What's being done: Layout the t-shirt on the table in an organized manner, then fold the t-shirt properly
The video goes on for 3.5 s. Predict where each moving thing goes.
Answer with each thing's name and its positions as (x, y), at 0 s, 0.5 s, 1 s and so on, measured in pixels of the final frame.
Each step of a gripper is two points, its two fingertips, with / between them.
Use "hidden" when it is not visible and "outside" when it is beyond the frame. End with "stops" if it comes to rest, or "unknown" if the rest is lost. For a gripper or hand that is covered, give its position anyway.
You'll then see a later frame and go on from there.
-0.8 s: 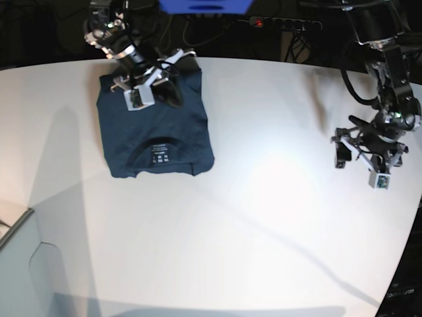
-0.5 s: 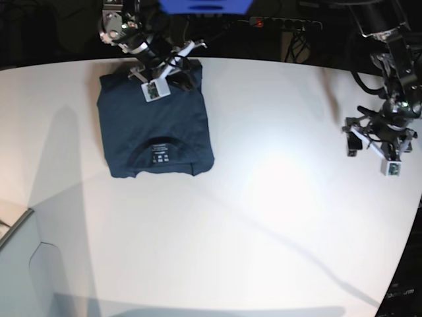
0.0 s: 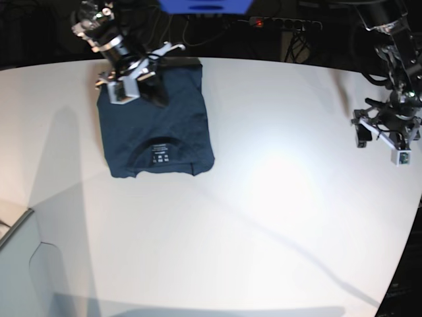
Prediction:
robot's left gripper: (388, 143)/(360, 143) (388, 139)/(360, 139) (388, 133)/(360, 133) (384, 121)/(366, 120) (343, 57)/(343, 57) (316, 7)/(316, 7) (285, 6)/(285, 6) (281, 6)/(281, 6)
robot's right gripper: (164, 103)/(164, 104) (128, 92)/(127, 92) (128, 89)/(128, 89) (112, 98)/(111, 98) (88, 49)/(87, 49) (126, 7)/(125, 7) (127, 2)/(126, 2) (101, 8)/(100, 8)

